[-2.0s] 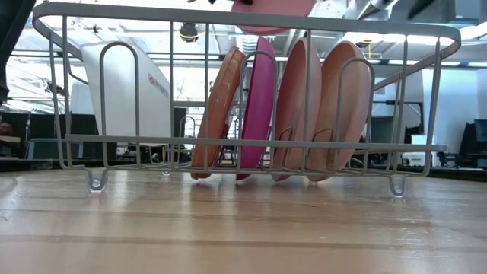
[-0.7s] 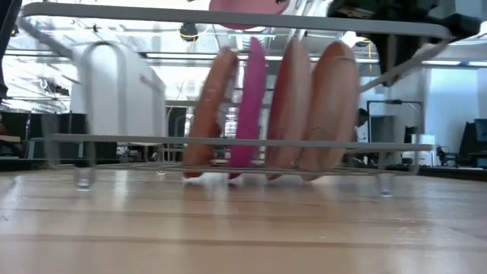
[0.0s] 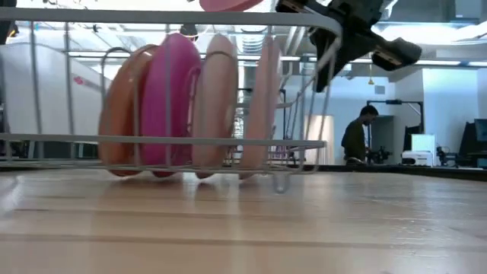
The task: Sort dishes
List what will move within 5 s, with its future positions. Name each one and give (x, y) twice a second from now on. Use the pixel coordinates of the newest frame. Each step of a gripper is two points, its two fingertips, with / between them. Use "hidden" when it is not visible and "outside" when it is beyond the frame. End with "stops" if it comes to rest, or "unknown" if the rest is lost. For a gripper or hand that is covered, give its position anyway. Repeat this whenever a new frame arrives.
gray wire dish rack: (161, 99) (150, 99) (146, 100) (146, 100) (146, 100) (146, 100) (146, 100) (146, 100) (153, 99) (158, 99) (158, 99)
pink plate: (232, 0) (248, 2) (267, 4) (283, 12) (286, 24) (287, 42) (287, 51) (290, 44) (297, 43) (299, 48) (298, 49)
robot's left gripper: outside outside outside outside outside outside outside (304, 1)/(302, 2) outside outside outside
robot's right gripper: (320, 84)/(320, 84) (351, 52)/(351, 52) (451, 3)/(451, 3) (452, 9)/(452, 9) (449, 10)/(450, 10) (443, 10)/(443, 10) (439, 11)/(439, 11) (439, 11)/(439, 11) outside outside outside

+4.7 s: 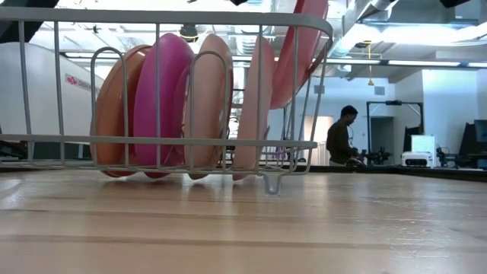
pink plate: (299, 50) (297, 48) (298, 47) (301, 46) (302, 46) (300, 49) (299, 53) (293, 63) stops
robot's left gripper: outside outside outside outside outside outside outside (303, 1)/(295, 3) (285, 10)/(283, 6) (283, 5)/outside (313, 3)/outside
robot's right gripper: outside outside outside outside/(325, 9) outside/(326, 9) outside/(325, 9) outside/(328, 7) outside/(334, 10) outside/(342, 21) (320, 2)/(336, 23) (344, 1)/(354, 19)

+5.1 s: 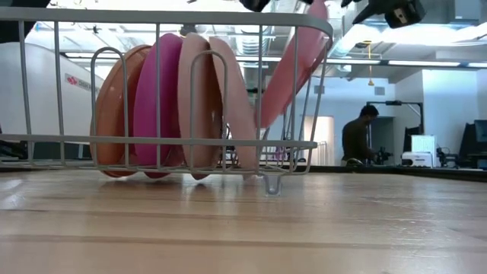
gray wire dish rack: (158, 99) (158, 99) (161, 99) (172, 101) (179, 101) (179, 101) (179, 101) (211, 101) (235, 101) (254, 102) (270, 102)
pink plate: (291, 65) (292, 64) (294, 63) (296, 61) (303, 48) (310, 50) (314, 60) (340, 58) (354, 59) (363, 63) (372, 68)
robot's left gripper: (314, 5)/outside (301, 15)/(318, 1) (324, 27)/(334, 18) (322, 14)/(323, 13) outside outside (333, 9)/(334, 8) outside outside outside (372, 1)/(373, 0)
robot's right gripper: (348, 4)/(357, 20) (370, 11)/(377, 26) (385, 4)/(391, 18) (385, 4)/(391, 18) (382, 3)/(388, 17) stops

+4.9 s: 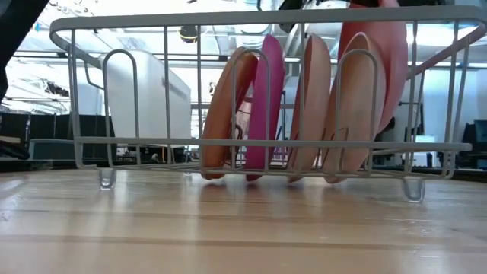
pink plate: (371, 65) (375, 79) (380, 93) (382, 99) (382, 99) (384, 99) (385, 99) (385, 99) (385, 99) (385, 99) (378, 100)
robot's left gripper: (373, 0)/outside (363, 14)/(364, 12) (354, 25)/(366, 11) (342, 19)/(352, 6) (234, 31)/(243, 24) (185, 71)/(196, 68) (168, 87)/(183, 83) (167, 87)/(180, 83) (158, 97)/(172, 96) (164, 101)/(179, 101) (145, 96)/(160, 99)
robot's right gripper: (380, 2)/(385, 16) (379, 2)/(384, 16) (379, 2)/(384, 16) (379, 2)/(383, 16) outside/(398, 18) (396, 12)/(406, 31) (399, 34)/(413, 51) (385, 29)/(395, 48) (387, 29)/(393, 48) (388, 29)/(393, 48) (385, 26)/(388, 45)

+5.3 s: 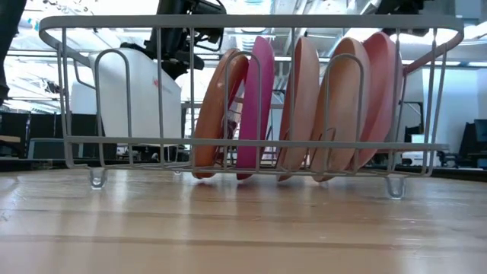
robot's left gripper: (140, 93)/(155, 97) (154, 69)/(169, 67) (169, 0)/outside outside outside (136, 22)/(136, 22) (131, 52)/(131, 52) (128, 78)/(128, 78) (129, 89)/(129, 89) stops
robot's right gripper: (377, 18)/(379, 39) (379, 4)/(377, 28) outside outside outside outside (425, 9)/(425, 9) (419, 39)/(419, 39) (422, 50)/(422, 50) (421, 48)/(421, 48) (412, 38)/(412, 38)

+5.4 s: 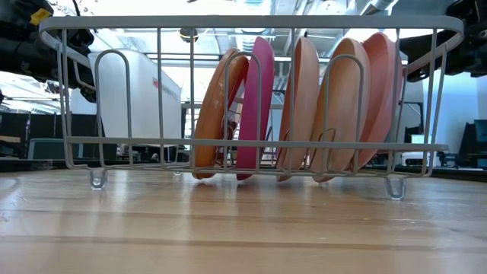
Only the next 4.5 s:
robot's left gripper: (127, 86)/(127, 86) (128, 85)/(128, 85) (132, 78)/(132, 78) (129, 70)/(129, 70) (120, 62)/(120, 62) (114, 57)/(114, 57) (119, 66)/(119, 66) stops
robot's right gripper: (400, 43)/(400, 43) (398, 50)/(398, 50) (400, 55)/(399, 55) stops

